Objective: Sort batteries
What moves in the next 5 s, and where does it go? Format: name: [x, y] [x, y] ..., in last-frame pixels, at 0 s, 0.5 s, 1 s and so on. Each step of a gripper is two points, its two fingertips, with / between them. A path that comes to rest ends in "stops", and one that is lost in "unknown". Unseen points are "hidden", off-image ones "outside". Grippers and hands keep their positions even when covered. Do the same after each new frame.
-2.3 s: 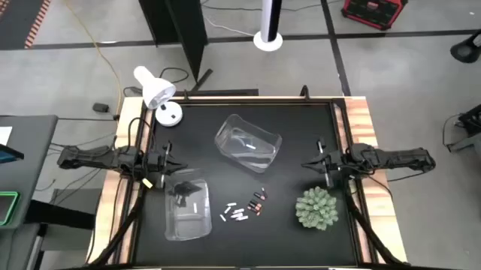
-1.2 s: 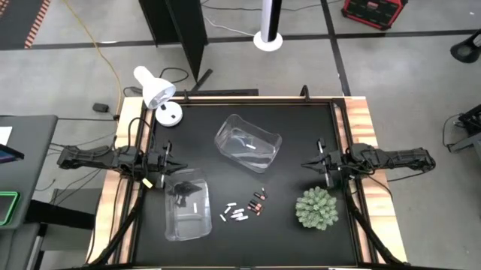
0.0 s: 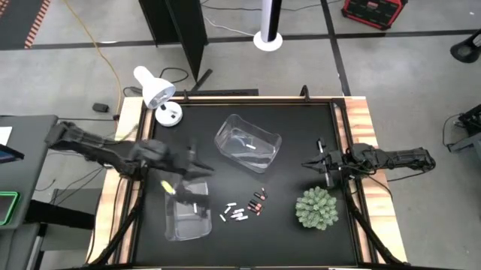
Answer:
left gripper: [214, 170]/[212, 175] [226, 190]/[219, 199] [235, 207]/[224, 219] [234, 207]/[224, 219] [234, 206]/[224, 219] [234, 206]/[224, 219] [235, 206]/[226, 217] [235, 205]/[228, 214] [235, 204]/[228, 213] [234, 204]/[228, 210] [232, 204]/[229, 208]
right gripper: [301, 164]/[301, 166] [313, 152]/[314, 154] [322, 140]/[322, 143] [315, 139]/[316, 142] stops

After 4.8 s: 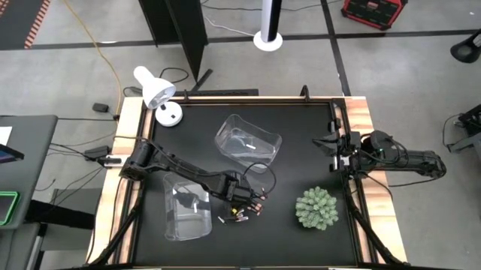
left gripper: [232, 205]/[229, 208] [231, 203]/[228, 207] [229, 202]/[226, 205] [217, 205]/[214, 208] [198, 212]/[195, 215] [194, 211]/[190, 214] [197, 207]/[191, 211] [200, 202]/[192, 209] [206, 202]/[198, 210] [212, 201]/[203, 210] [216, 201]/[208, 211]
right gripper: [312, 139]/[313, 143] [312, 139]/[312, 143] [311, 139]/[312, 143] [310, 139]/[311, 143] [308, 140]/[309, 143] [305, 140]/[306, 143] [304, 140]/[305, 143] [304, 140]/[305, 143] [293, 154]/[295, 160] [282, 167]/[284, 176] [271, 179]/[274, 191]

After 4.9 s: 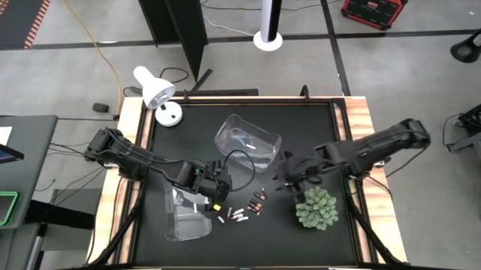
right gripper: [273, 178]/[276, 189] [263, 186]/[268, 197] [258, 190]/[264, 202] [259, 190]/[265, 200] [260, 189]/[266, 199] [261, 189]/[267, 197] [261, 189]/[267, 197] [261, 189]/[267, 196] [262, 190]/[266, 195] [261, 191]/[264, 195] [254, 197]/[256, 201]

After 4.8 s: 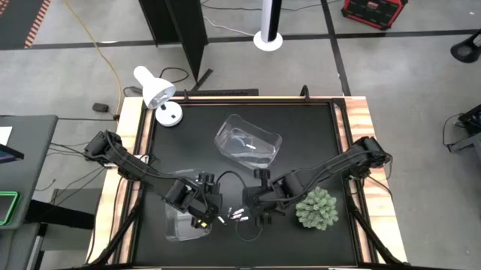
right gripper: [259, 192]/[262, 196] [247, 205]/[249, 209] [254, 191]/[256, 194] [258, 160]/[259, 164] [266, 145]/[267, 149] [267, 143]/[268, 148] [269, 142]/[270, 148] [266, 141]/[267, 150] [259, 150]/[260, 160] [259, 177]/[262, 187] [258, 190]/[262, 200]

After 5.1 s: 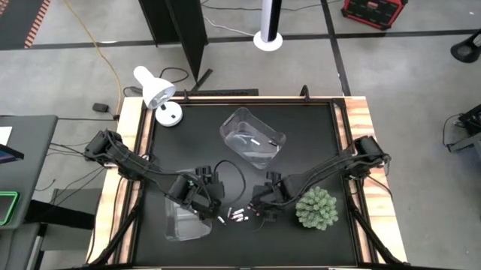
black and copper battery: hidden hidden hidden hidden hidden hidden [277, 188] [269, 172] [259, 149] hidden hidden
right gripper: [258, 192]/[262, 202] [259, 192]/[262, 200] [259, 193]/[262, 198] [259, 193]/[261, 197] [261, 191]/[263, 195] [267, 189]/[269, 193] [274, 187]/[275, 191] [266, 170]/[266, 174] [257, 148]/[258, 151] [248, 130]/[248, 134] [243, 128]/[243, 131]

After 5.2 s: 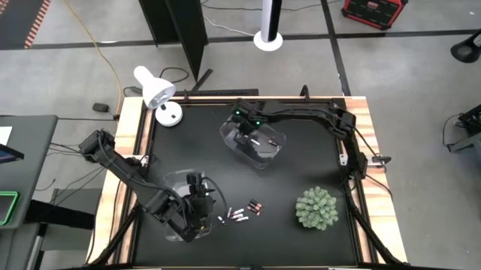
left gripper: [216, 200]/[213, 214] [216, 200]/[213, 214] [216, 200]/[213, 214] [216, 200]/[213, 215] [217, 201]/[214, 215] [217, 202]/[214, 216] [220, 204]/[216, 217] [228, 211]/[219, 222] [229, 214]/[219, 225] [228, 213]/[218, 224] [233, 215]/[223, 226]
right gripper: [242, 129]/[242, 133] [242, 128]/[242, 134] [242, 127]/[243, 135] [242, 126]/[243, 136] [244, 125]/[244, 135] [246, 123]/[245, 135] [250, 127]/[248, 139] [262, 151]/[261, 161] [263, 156]/[262, 166] stops

